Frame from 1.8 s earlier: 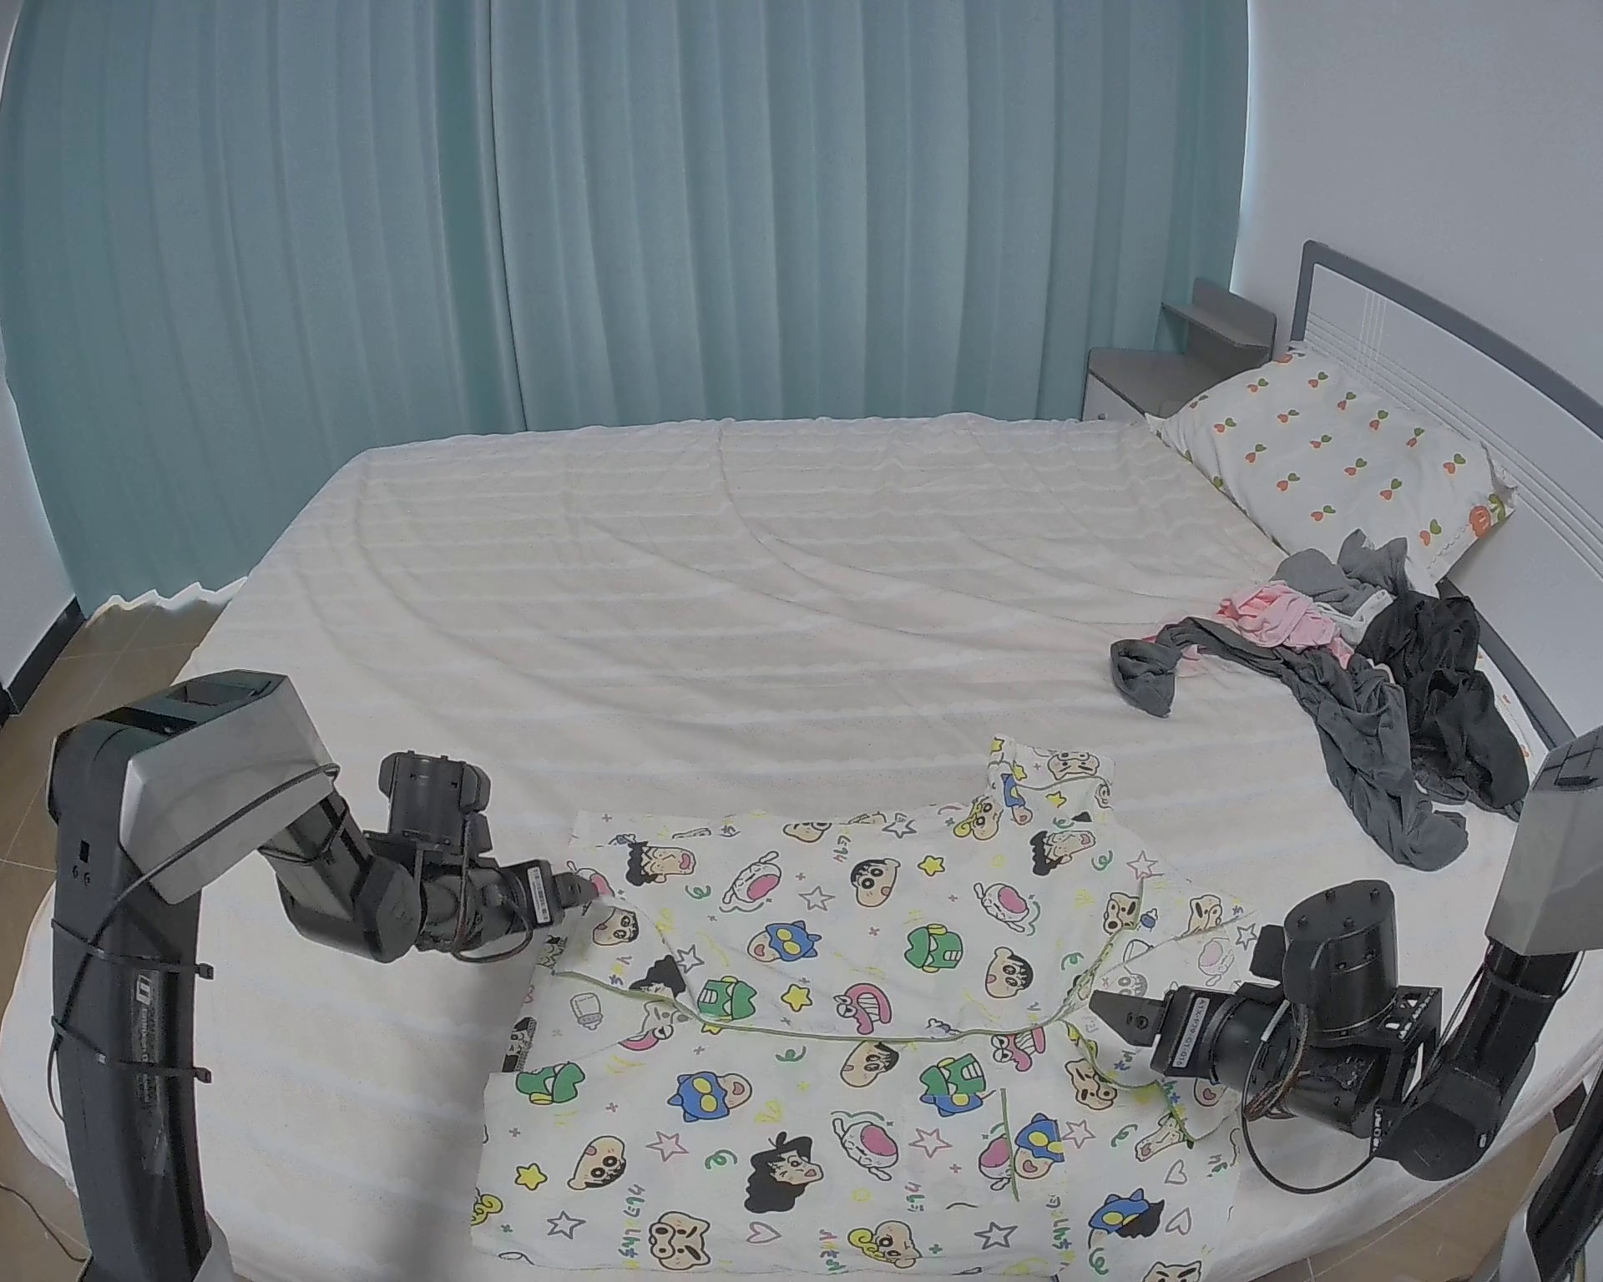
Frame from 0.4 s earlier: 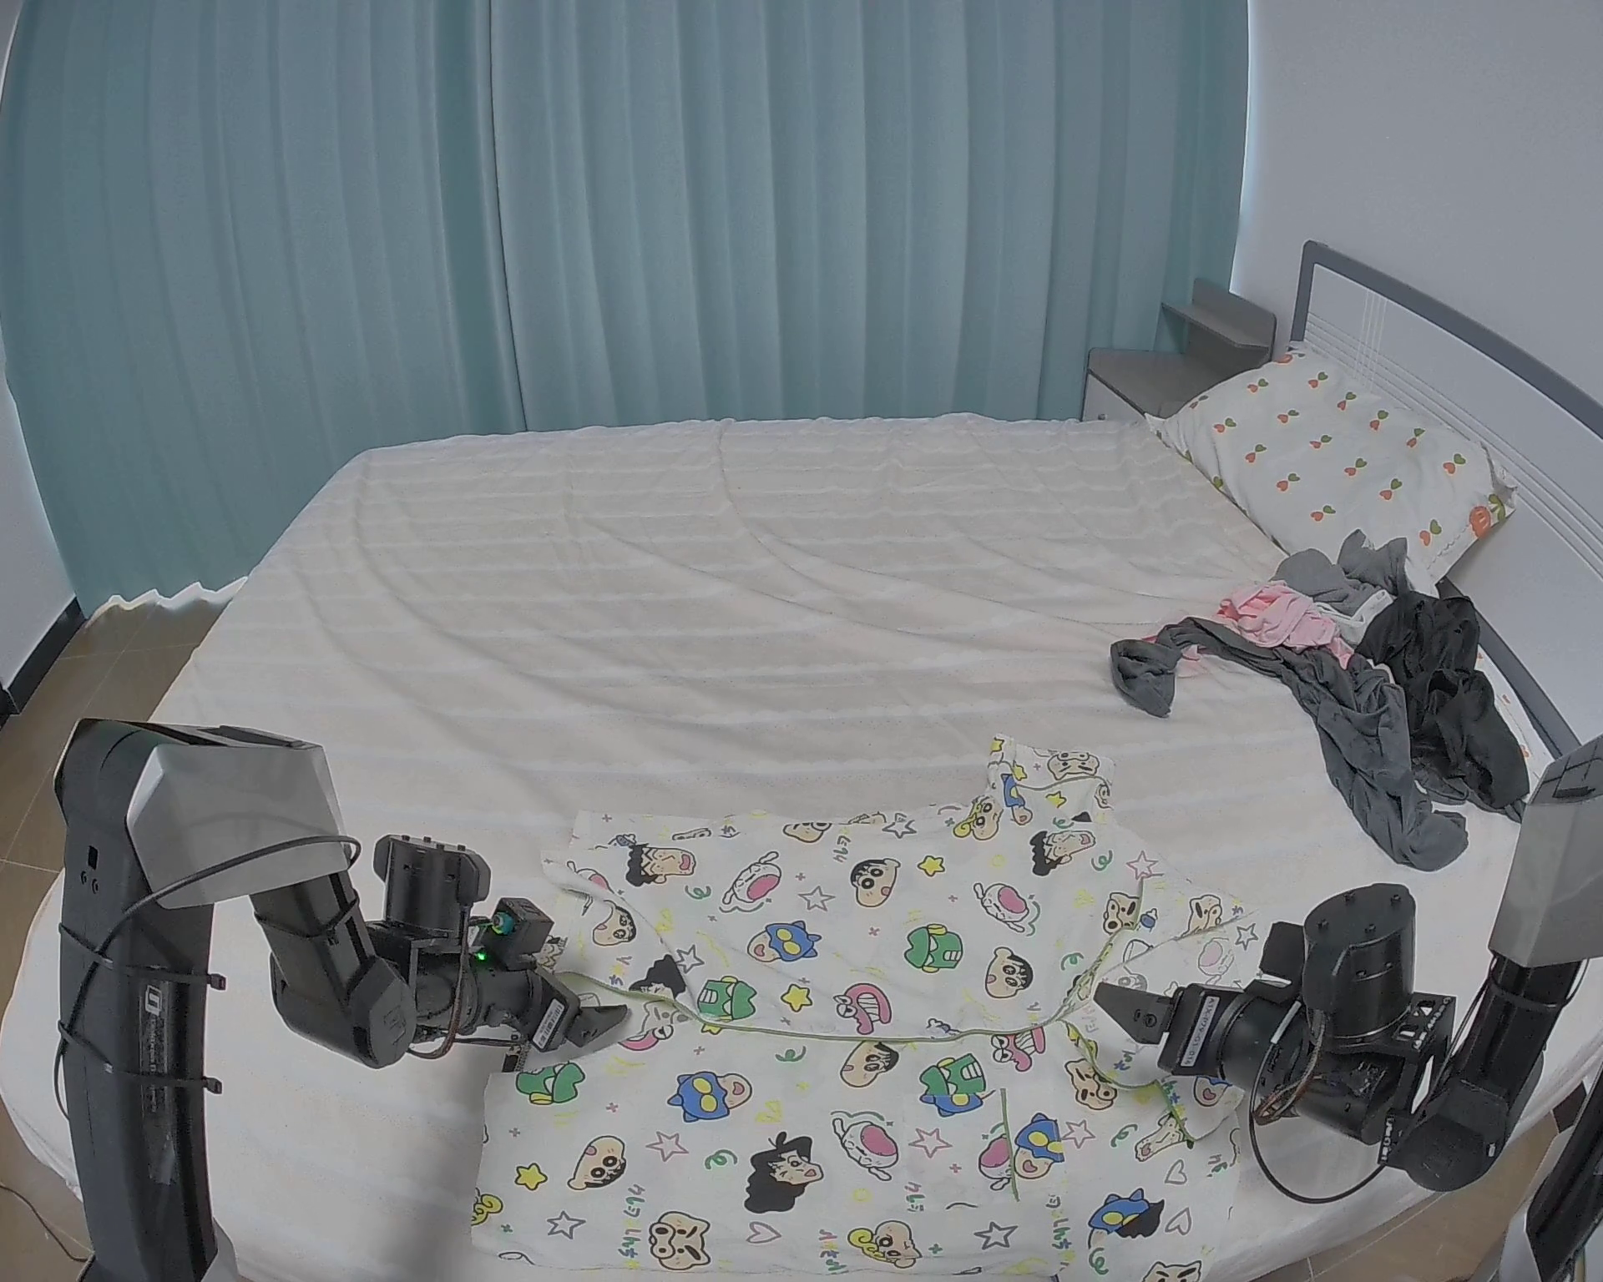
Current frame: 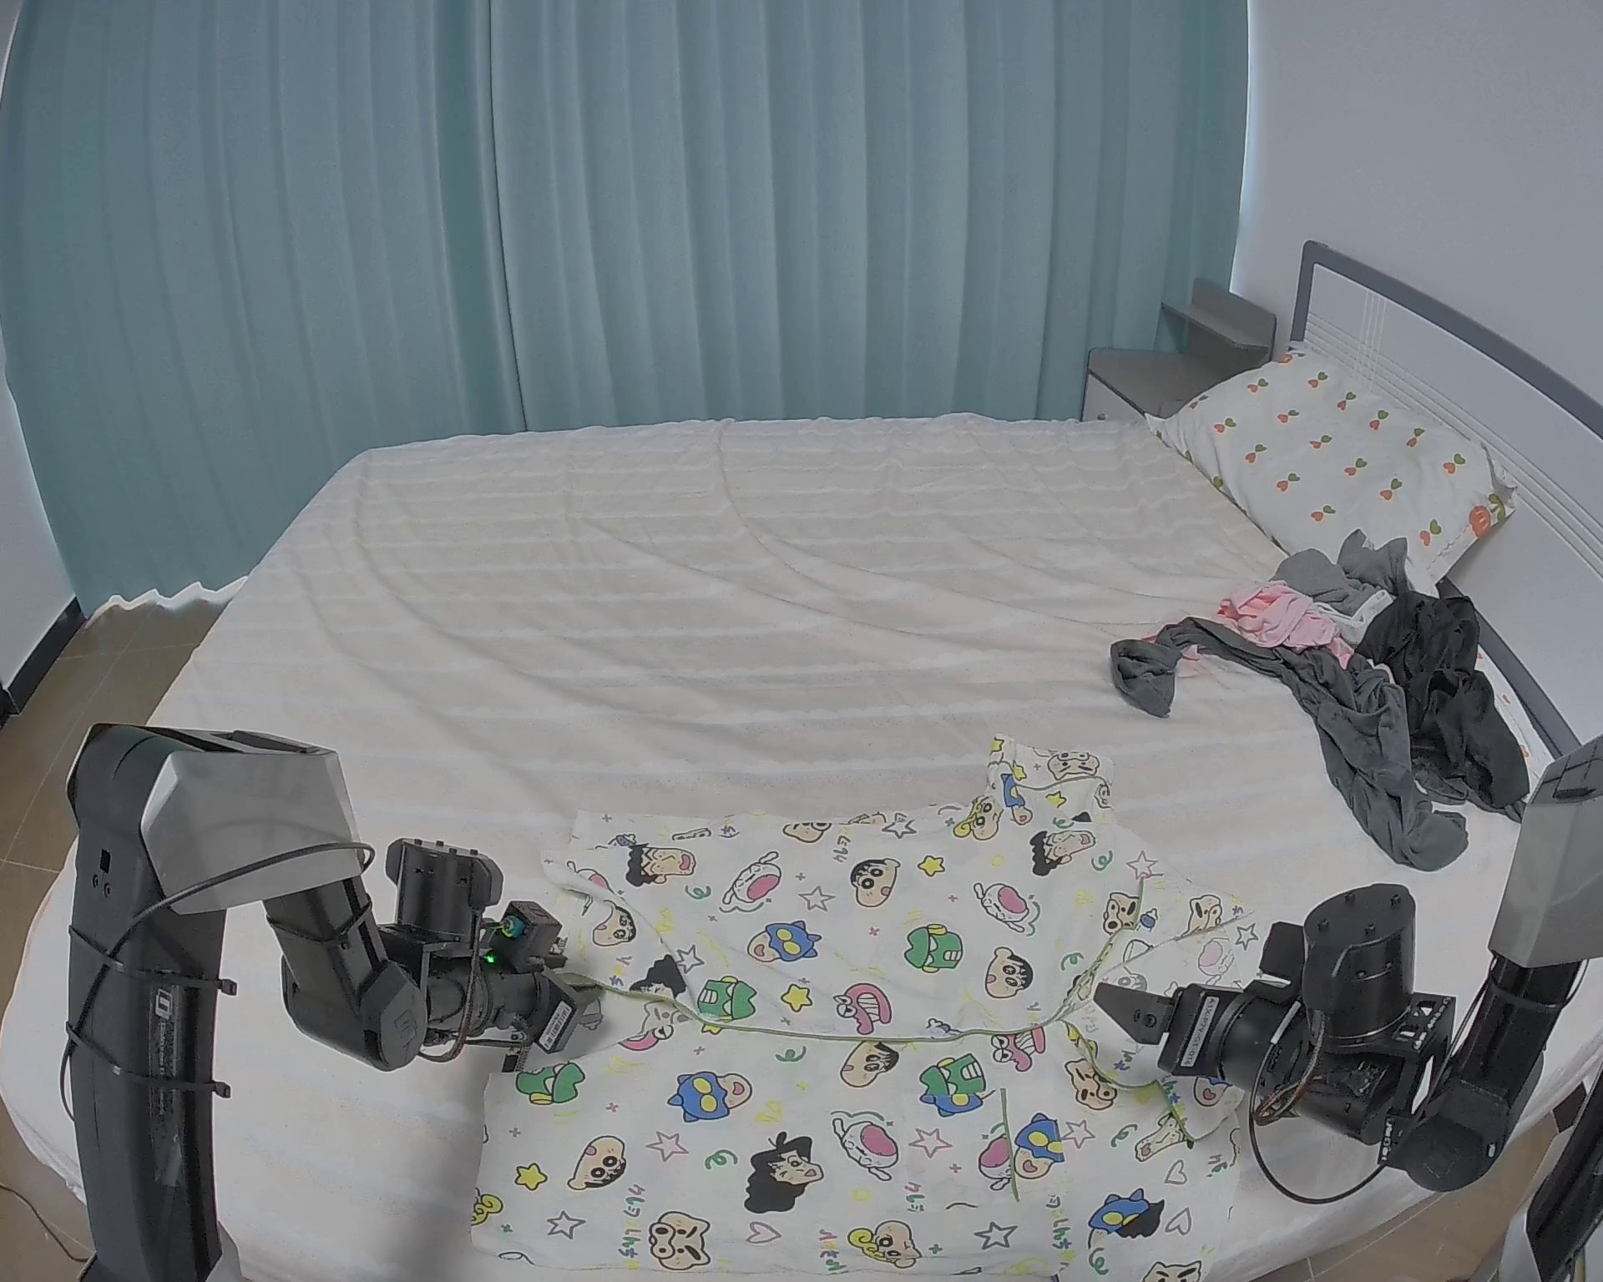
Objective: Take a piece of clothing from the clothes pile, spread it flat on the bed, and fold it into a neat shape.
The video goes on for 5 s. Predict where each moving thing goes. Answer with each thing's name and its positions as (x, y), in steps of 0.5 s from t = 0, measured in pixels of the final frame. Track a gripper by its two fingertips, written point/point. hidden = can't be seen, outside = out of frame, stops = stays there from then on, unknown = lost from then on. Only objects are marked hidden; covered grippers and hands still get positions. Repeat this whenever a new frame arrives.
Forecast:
robot's left gripper: (568, 969)/(587, 985) (553, 987)/(558, 990) (531, 981)/(535, 985) (519, 938)/(601, 1013) (562, 943)/(611, 990) (557, 993)/(561, 997) (537, 1008)/(541, 1012) (465, 971)/(556, 1036) (451, 981)/(556, 995) (465, 991)/(568, 986) (475, 1029)/(574, 1013)
robot's right gripper: (1104, 988)/(1207, 1001) (1105, 989)/(1207, 1001) (1102, 991)/(1205, 1003) (1103, 990)/(1206, 1002) (1104, 992)/(1206, 1004) (1104, 993)/(1207, 1004) (1104, 994)/(1207, 1004) (1108, 987)/(1210, 999) (1137, 907)/(1235, 929) (1108, 725)/(1199, 768) (1091, 728)/(1168, 783)

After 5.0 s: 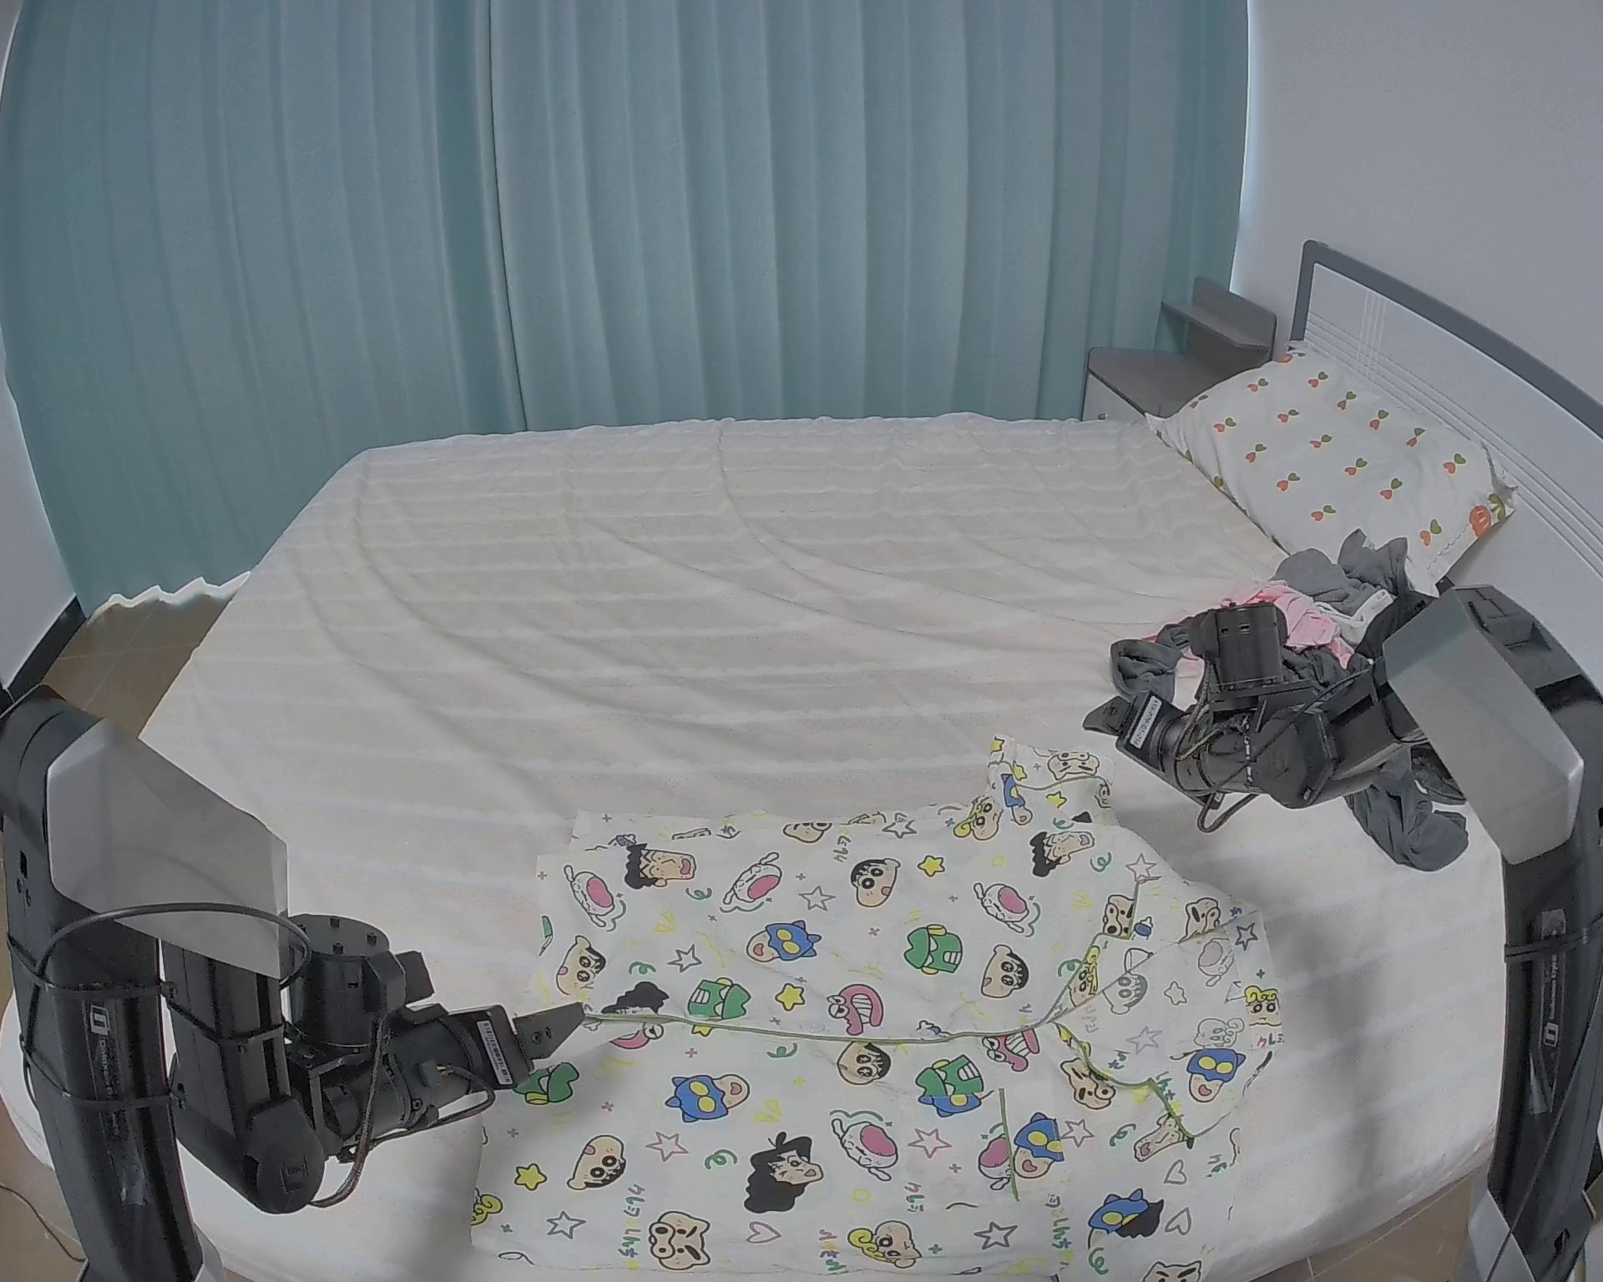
robot's right gripper: (1091, 728)/(1168, 783) (1066, 741)/(1137, 796) (1065, 838)/(1079, 850) (1090, 773)/(1096, 778) (1103, 673)/(1108, 676) (1105, 719)/(1122, 728) (1087, 759)/(1158, 797) (1099, 797)/(1132, 815) (1162, 812)/(1166, 814) (1176, 842)/(1179, 843) (1156, 820)/(1231, 858)

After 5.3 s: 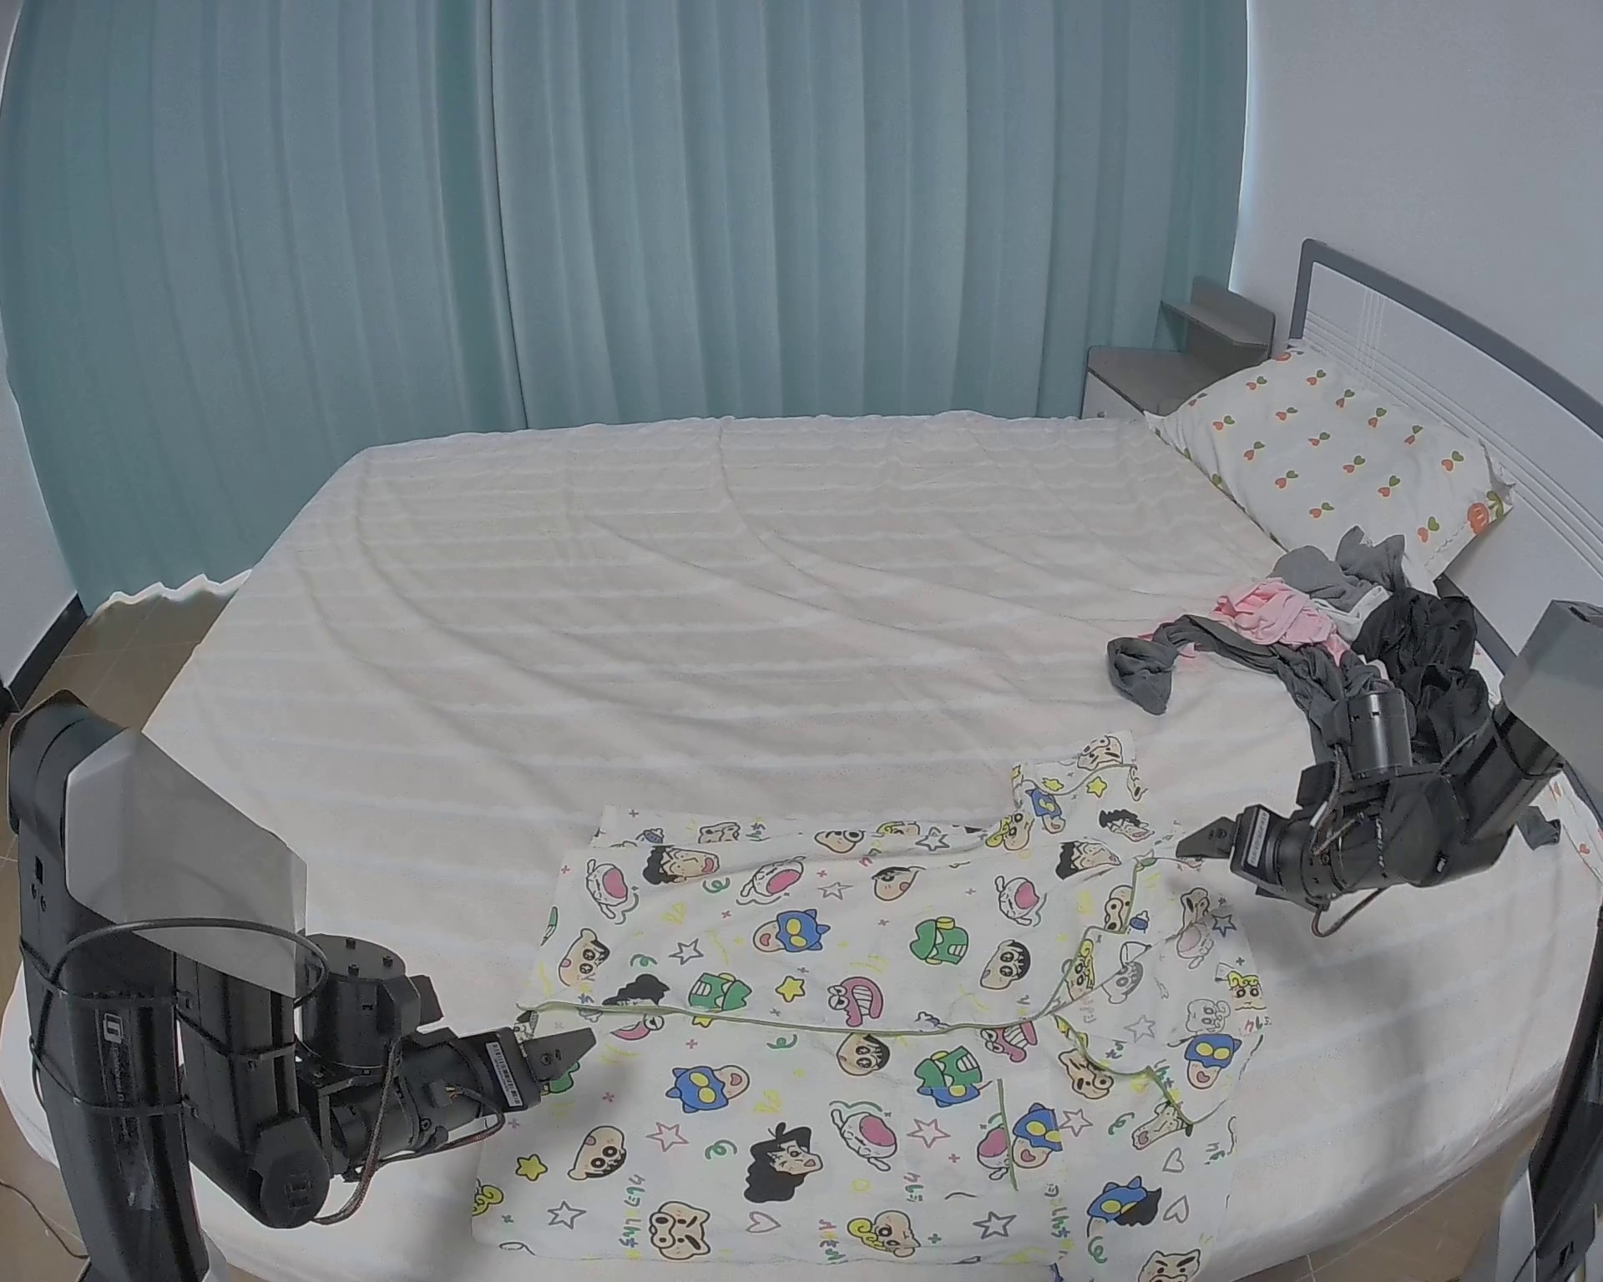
white cartoon-print pajama shirt: (882, 1037) (884, 964) (883, 934) (882, 904) (879, 902) (877, 901) stops
robot's left gripper: (485, 1060)/(584, 1042) (480, 1083)/(581, 1067) (474, 1056)/(575, 1035) (505, 1039)/(606, 1023) (551, 1040)/(556, 1040) (528, 1025)/(533, 1024) (503, 996)/(507, 994) (482, 966)/(486, 964) stops
robot's right gripper: (1184, 864)/(1261, 901) (1206, 974)/(1288, 993) (1166, 1035)/(1253, 1042) (1157, 1067)/(1245, 1067) (1138, 1079)/(1229, 1061) (1105, 1135)/(1190, 1108) (1096, 1134)/(1179, 1106) (1085, 1123)/(1165, 1087) (1073, 1145)/(1152, 1107) (1102, 1136)/(1186, 1099) (1106, 1133)/(1187, 1087)

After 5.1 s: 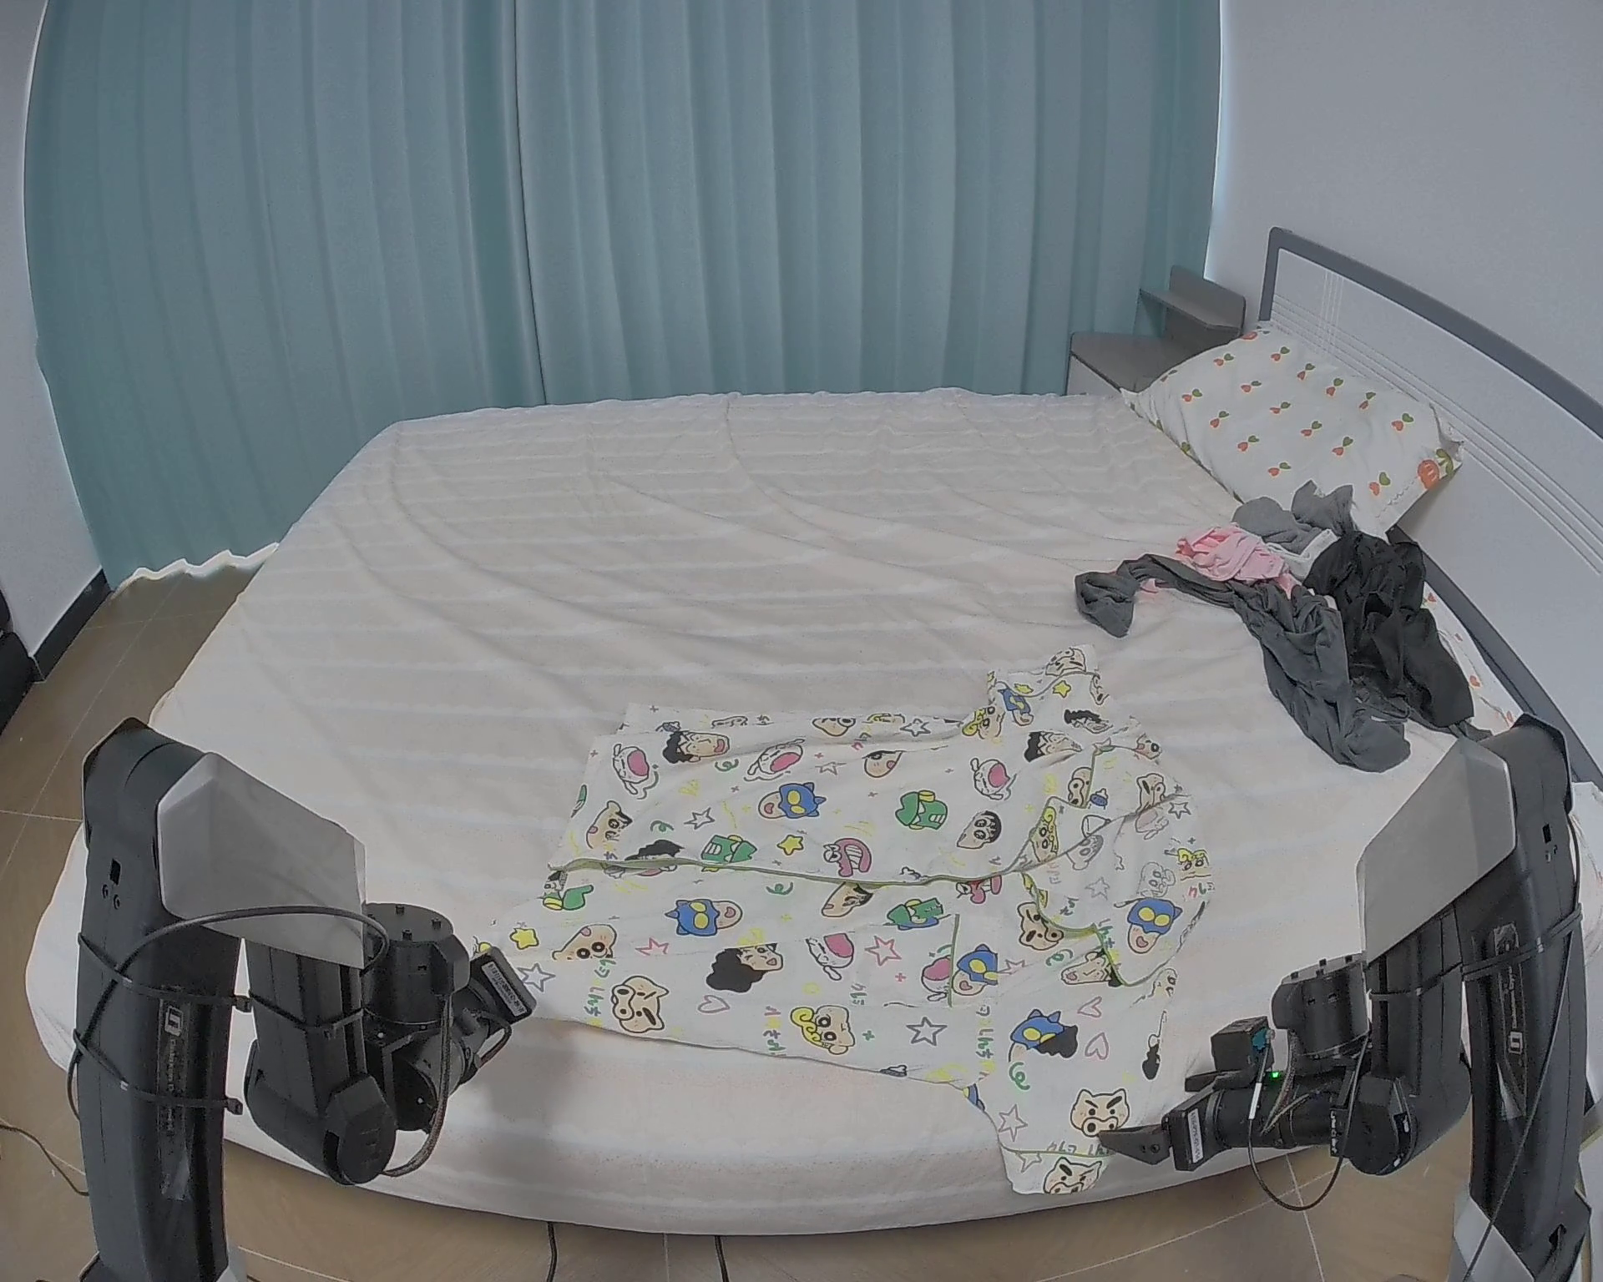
robot's left gripper: (484, 968)/(488, 966) (486, 972)/(490, 970) (487, 974)/(491, 972) (487, 973)/(491, 971) (487, 976)/(491, 974) (500, 998)/(504, 996) (506, 1006)/(510, 1004) stops
robot's right gripper: (1099, 1135)/(1180, 1088) (1112, 1133)/(1199, 1085) (1102, 1071)/(1189, 1030) (1088, 1037)/(1171, 1002) (1140, 1024)/(1144, 1022) (1161, 1003)/(1165, 1001) (1144, 1033)/(1154, 1028) (1102, 1099)/(1180, 1054) (1104, 1161)/(1183, 1111) (1076, 1171)/(1149, 1122) (1078, 1130)/(1151, 1086)

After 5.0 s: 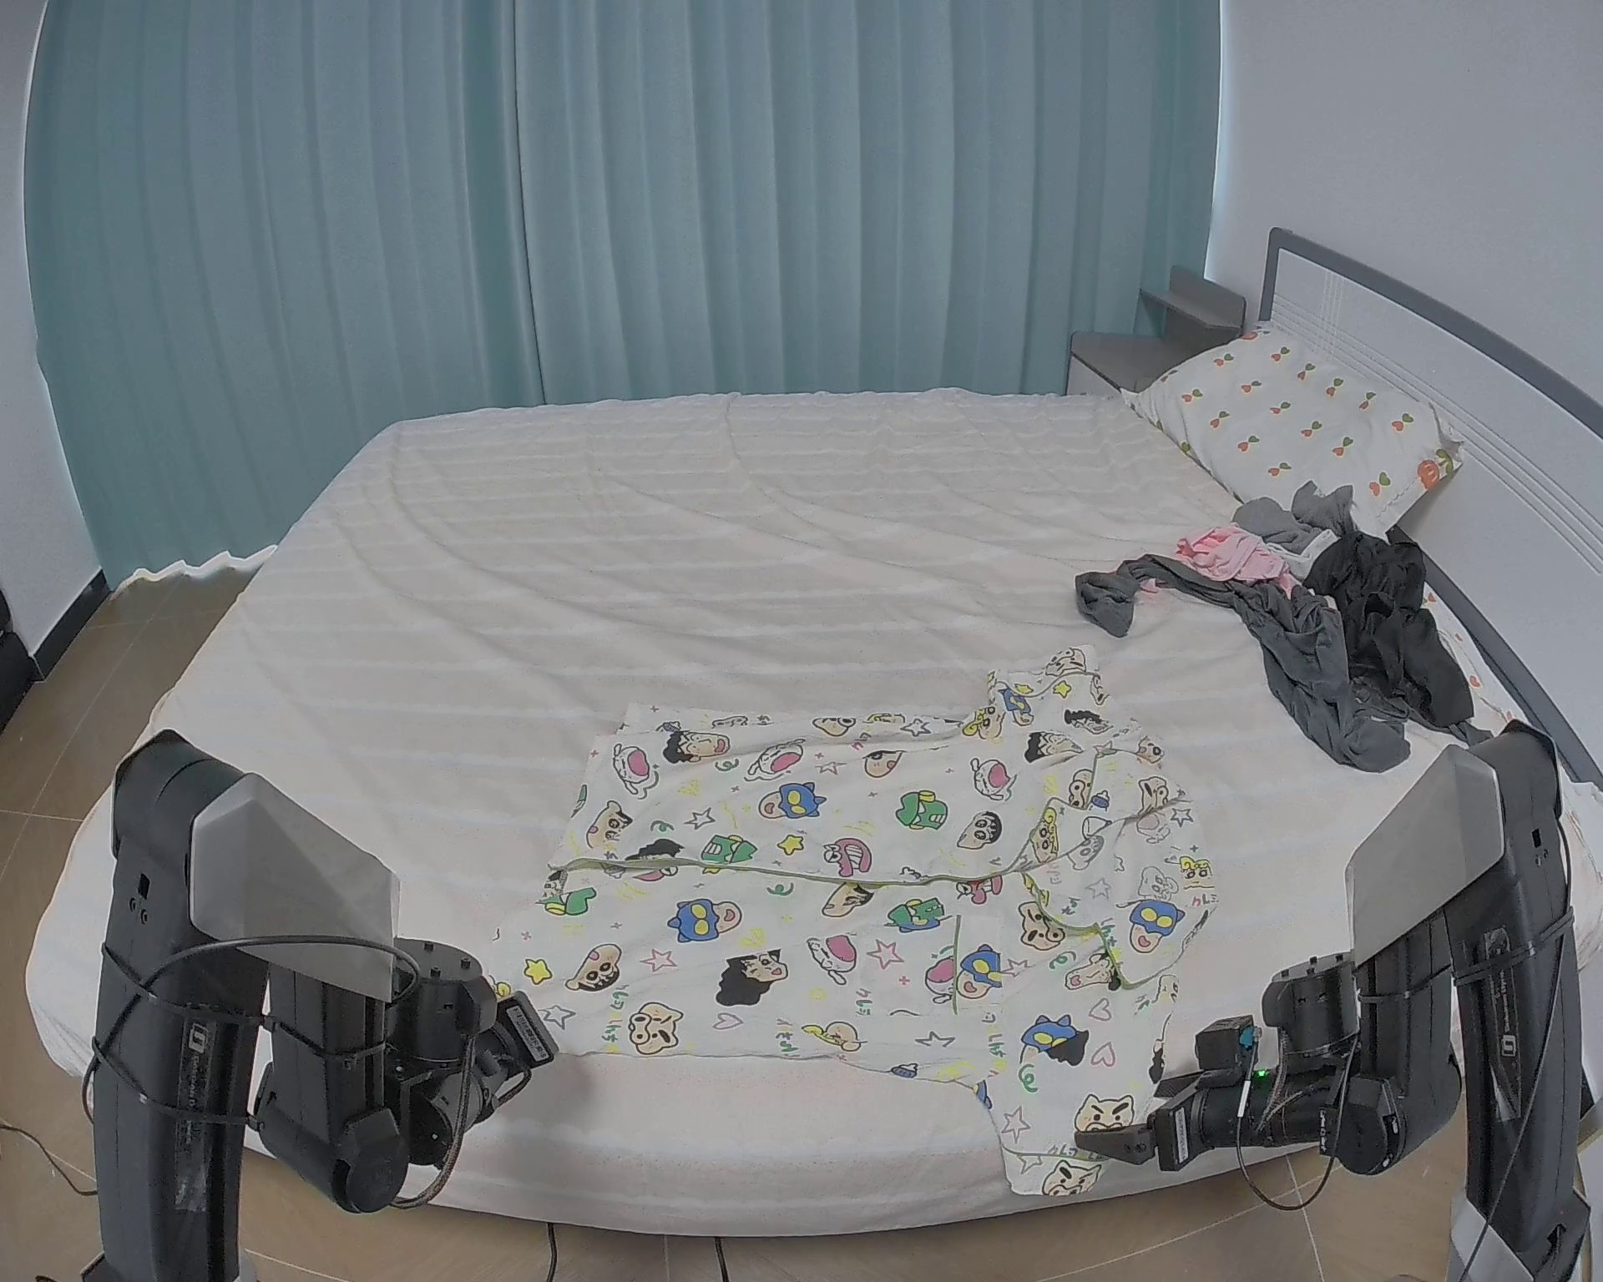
white cartoon-print pajama shirt: (872, 896) (872, 896) (872, 896) (878, 892) (890, 868) (899, 849) (899, 838) (892, 826) stops
robot's left gripper: (508, 1010)/(512, 1009) (509, 1011)/(513, 1010) (507, 1015)/(512, 1014) (512, 959)/(516, 957) (508, 887)/(513, 885) (545, 858)/(549, 856) (563, 815)/(567, 814) (551, 815)/(555, 813) (543, 819)/(590, 789) (481, 829)/(558, 769) (465, 891)/(531, 816)
robot's right gripper: (1078, 1130)/(1151, 1086) (1103, 1086)/(1121, 1076) (1127, 1075)/(1130, 1073) (1125, 1033)/(1128, 1031) (1140, 941)/(1143, 940) (1145, 865)/(1148, 864) (1144, 828)/(1147, 828) (1143, 822)/(1146, 822) (1127, 811)/(1154, 813) (1155, 796)/(1233, 809) (1152, 774)/(1224, 816)

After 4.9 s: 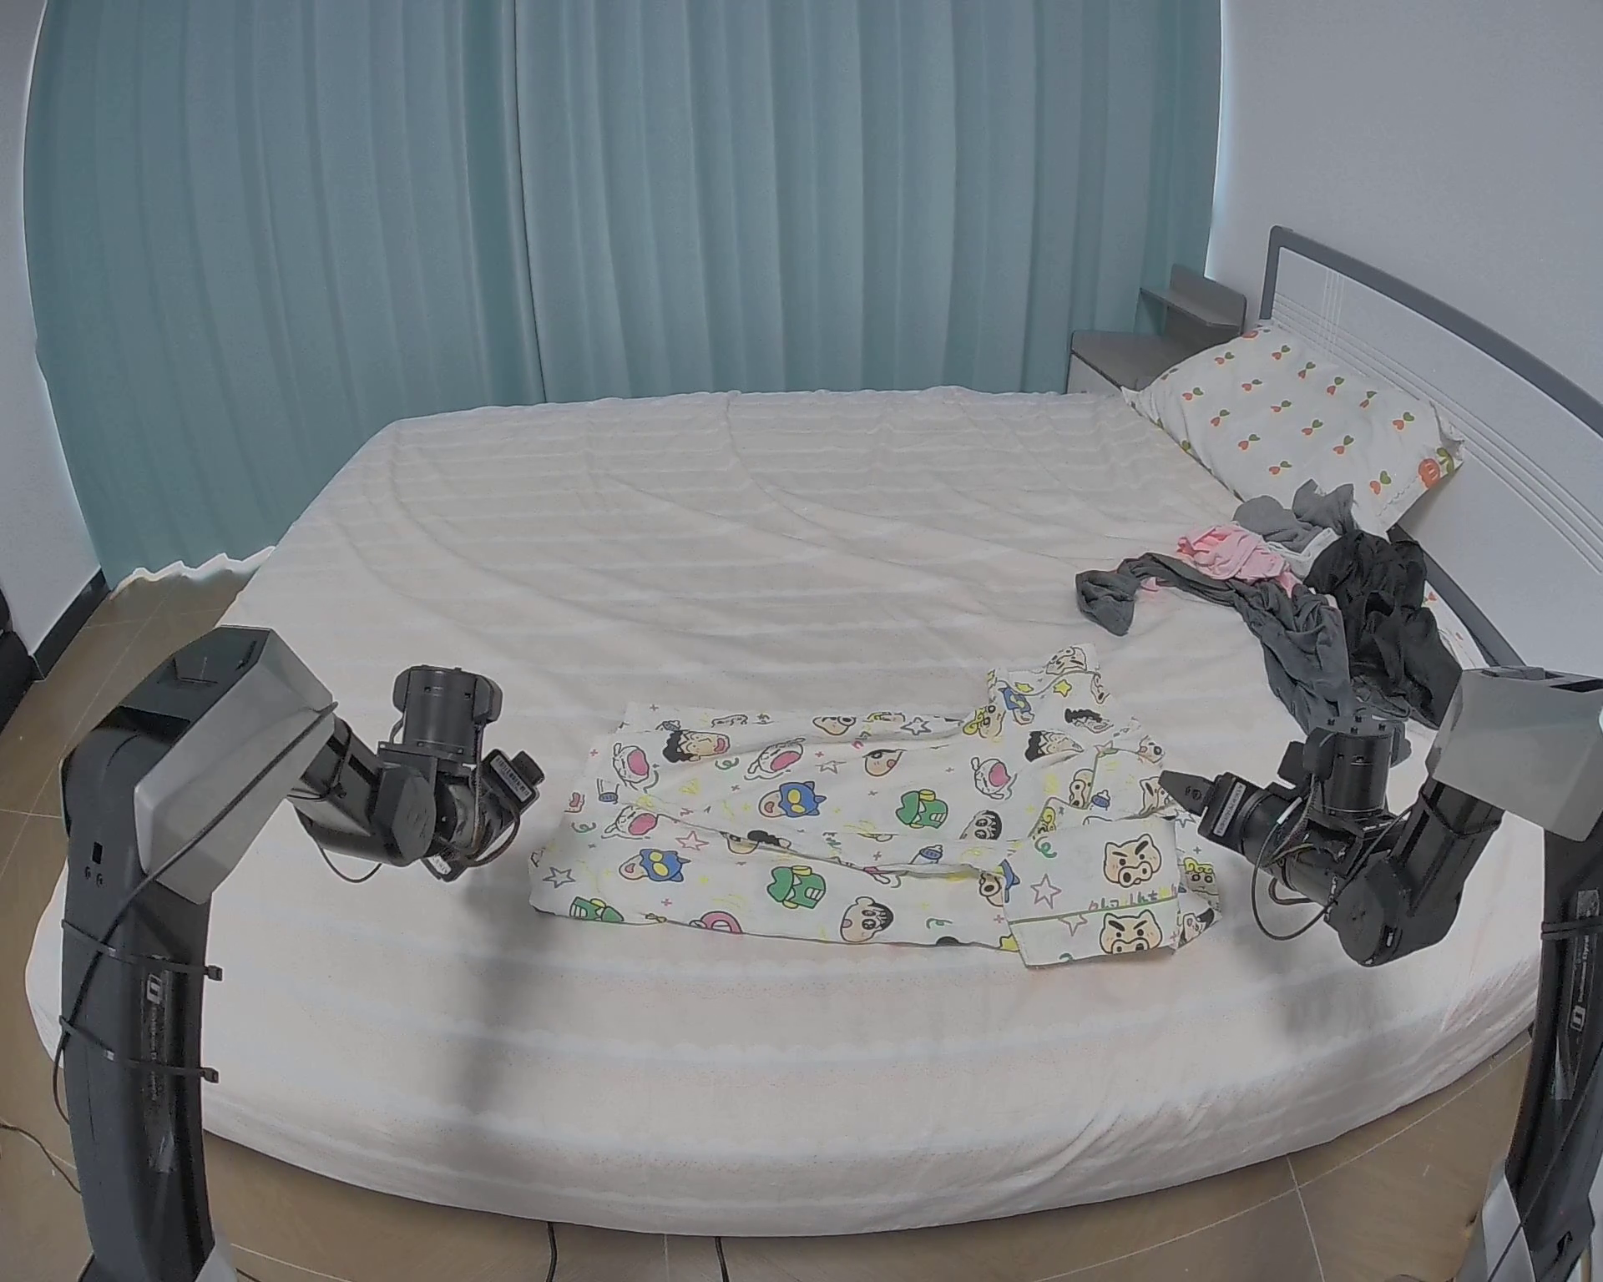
robot's left gripper: (462, 865)/(531, 794) (468, 920)/(520, 829) (481, 948)/(531, 856) (485, 956)/(537, 865) (485, 957)/(538, 867) (490, 957)/(545, 870) (498, 955)/(556, 870) (531, 928)/(606, 850) (545, 924)/(629, 861) (578, 895)/(618, 864) (582, 874)/(587, 870)
robot's right gripper: (1164, 776)/(1236, 813) (1079, 787)/(1146, 851) (1045, 813)/(1108, 884) (1048, 799)/(1109, 864) (1063, 765)/(1122, 828) (1111, 811)/(1183, 866) (1068, 872)/(1138, 933) (1065, 878)/(1134, 939) (1059, 871)/(1126, 928) (1060, 880)/(1129, 937) (1056, 898)/(1127, 954)

